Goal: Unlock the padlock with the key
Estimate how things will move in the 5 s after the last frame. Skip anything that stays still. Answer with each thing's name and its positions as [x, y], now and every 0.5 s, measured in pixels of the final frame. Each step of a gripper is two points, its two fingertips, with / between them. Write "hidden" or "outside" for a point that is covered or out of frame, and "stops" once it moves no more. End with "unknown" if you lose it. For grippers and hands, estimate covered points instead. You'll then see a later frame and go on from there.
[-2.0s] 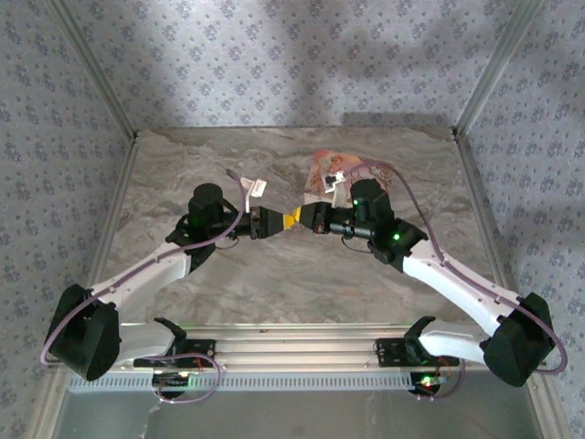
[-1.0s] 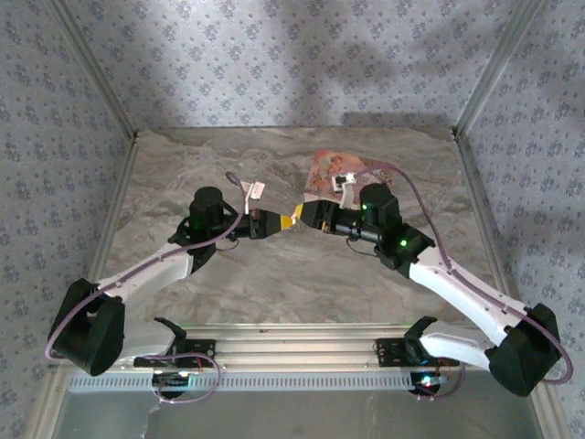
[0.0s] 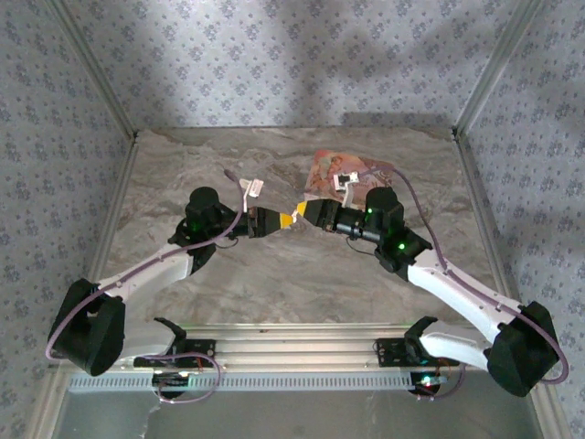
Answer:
small silver key: [294, 217] [294, 217] [294, 218] [293, 218] [293, 219] [297, 221] [302, 224] [306, 220] [313, 216] [318, 218] [319, 218]
robot's left gripper: [291, 220]/[291, 220] [292, 220]/[292, 220] [292, 221]/[292, 221] [292, 221]/[292, 221] [291, 222]/[291, 222] [291, 224]/[292, 224] [292, 220]/[299, 227] [299, 215]/[303, 218] [305, 224]/[312, 233] [312, 219]/[320, 233] [313, 213]/[322, 227]
robot's right gripper: [298, 207]/[301, 208] [298, 208]/[300, 209] [298, 211]/[300, 212] [297, 215]/[300, 217] [295, 216]/[295, 216] [301, 218]/[301, 218] [309, 219]/[309, 219] [309, 213]/[309, 213] [319, 209]/[319, 209] [321, 213]/[321, 213] [324, 212]/[324, 212]

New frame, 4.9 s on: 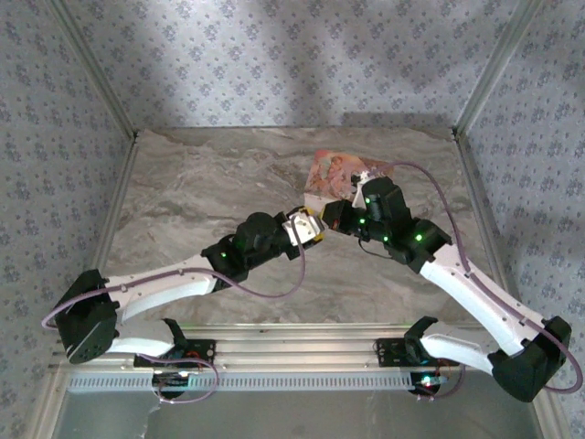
small silver key: [319, 218] [318, 218] [314, 215] [315, 213] [315, 212] [316, 211] [317, 211] [315, 215] [308, 223] [305, 239] [306, 249]
robot's left gripper: [313, 214]/[322, 228] [300, 204]/[305, 210] [316, 203]/[316, 205] [314, 203]/[314, 205] [312, 203]/[312, 205] [312, 206]/[313, 209] [317, 212]/[317, 214] [317, 212]/[317, 212] [310, 220]/[311, 220] [301, 245]/[301, 245] [304, 253]/[304, 253]
robot's right gripper: [323, 212]/[323, 212] [327, 205]/[327, 205] [320, 205]/[320, 205] [321, 205]/[321, 205] [321, 205]/[321, 205] [321, 206]/[321, 206] [321, 205]/[321, 205] [319, 205]/[319, 205] [333, 204]/[345, 206] [339, 224]/[354, 227] [335, 215]/[348, 217]

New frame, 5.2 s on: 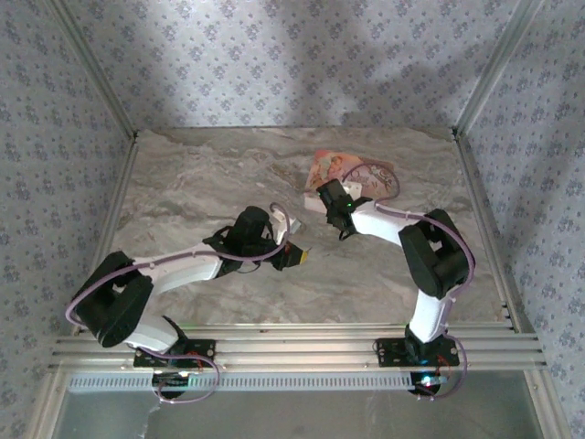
small silver key: [307, 252] [307, 253] [306, 255] [305, 254] [307, 247] [311, 240] [315, 231] [320, 226] stops
pink illustrated box: [348, 183] [349, 178] [347, 181] [342, 192] [337, 202] [338, 205] stops
robot's left gripper: [305, 255]/[305, 255] [305, 257]/[305, 257] [303, 260]/[303, 260] [300, 260]/[300, 260] [305, 249]/[305, 249] [309, 245]/[310, 245] [310, 235]/[310, 236] [318, 227]/[318, 227] [320, 229]/[321, 230] stops
robot's right gripper: [339, 214]/[352, 216] [340, 208]/[350, 210] [340, 206]/[345, 207] [335, 216]/[340, 218] [332, 218]/[335, 221] [328, 215]/[331, 219] [328, 215]/[330, 219] [327, 216]/[330, 220] stops

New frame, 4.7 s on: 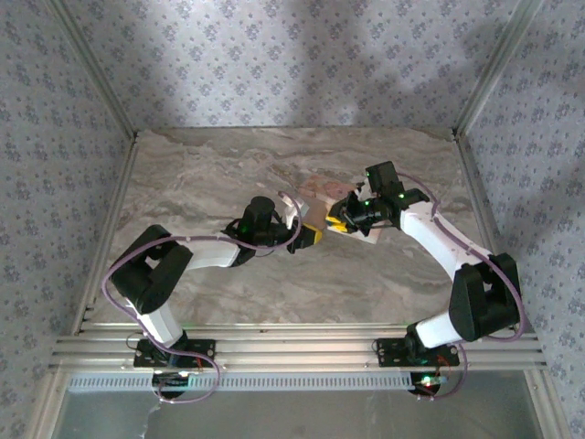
small silver key: [324, 230] [324, 230] [324, 229] [324, 228] [320, 235] [314, 247] [309, 259] [308, 262] [307, 263] [300, 267] [295, 269]
pink illustrated box: [338, 209] [338, 209] [337, 209] [335, 209] [331, 210] [325, 212] [320, 213] [317, 214] [317, 213] [318, 211] [318, 207]
small blue padlock: [329, 223] [328, 224] [328, 225] [327, 226] [323, 231] [317, 241] [311, 250] [310, 253] [309, 253] hidden hidden
robot's left gripper: [320, 234]/[320, 234] [320, 234]/[320, 234] [320, 232]/[321, 233] [320, 231]/[320, 231] [321, 230]/[321, 230] [307, 256]/[307, 256] [301, 262]/[301, 262] [306, 266]/[306, 266] [305, 264]/[305, 264] [293, 271]/[293, 271] [292, 271]/[293, 271]
robot's right gripper: [328, 219]/[331, 222] [328, 221]/[331, 224] [327, 221]/[330, 224] [326, 222]/[329, 225] [325, 223]/[328, 226] [312, 247]/[315, 249] [314, 245]/[328, 251] [317, 248]/[331, 256] [311, 247]/[325, 252] [307, 248]/[323, 251] [309, 241]/[322, 244]

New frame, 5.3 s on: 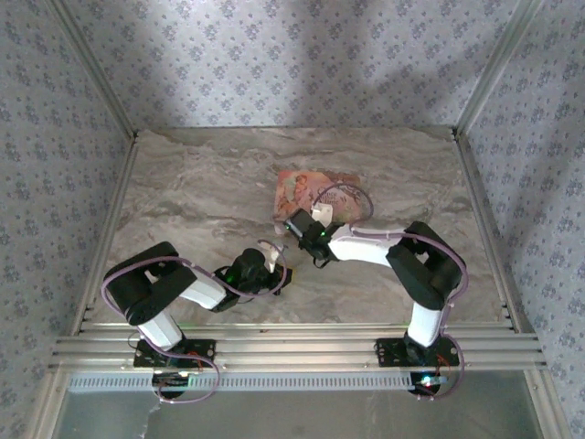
small silver key: [295, 268] [287, 261] [295, 251] [302, 241] [308, 233] [308, 234] [309, 235] [309, 233] stops
robot's left gripper: [292, 271]/[293, 271] [286, 261]/[286, 262] [303, 244]/[303, 245] [306, 240]/[306, 240] [305, 235]/[305, 235] [305, 234]/[306, 234] [306, 238]/[306, 238] [306, 235]/[306, 235] stops
robot's right gripper: [312, 234]/[319, 235] [317, 226]/[322, 227] [319, 223]/[323, 225] [316, 222]/[320, 225] stops

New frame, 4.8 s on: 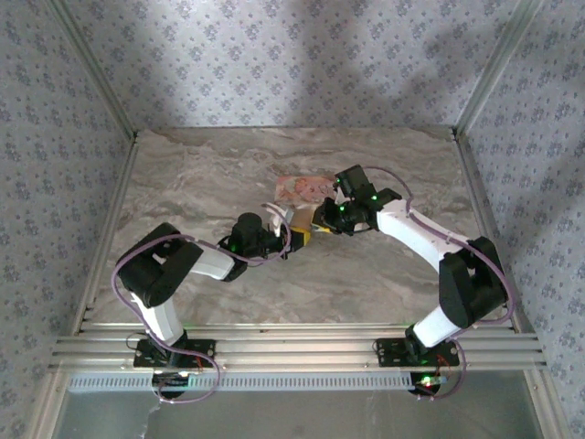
small silver key: [312, 230] [313, 232] [313, 233] [315, 254] [316, 261] [318, 260] [320, 263] stops
pink illustrated box: [320, 203] [319, 206] [321, 207] [325, 216] [328, 220] [330, 221] stops
small blue padlock: [315, 227] [314, 230] [314, 231] [316, 250] [318, 257] [321, 258] [322, 260] stops
robot's left gripper: [308, 234]/[309, 234] [310, 235]/[311, 235] [310, 235]/[310, 235] [313, 265]/[313, 265] [314, 262]/[314, 262] [317, 263]/[317, 263] [319, 264]/[319, 264] [321, 266]/[321, 266] [321, 267]/[321, 267] [317, 266]/[321, 268] [313, 265]/[317, 266]
robot's right gripper: [314, 224]/[318, 226] [312, 228]/[316, 230] [312, 229]/[315, 230] [316, 258]/[319, 259] [319, 260]/[332, 265] [323, 253]/[336, 262] [324, 252]/[336, 262] [321, 254]/[333, 263] [325, 258]/[329, 261] stops

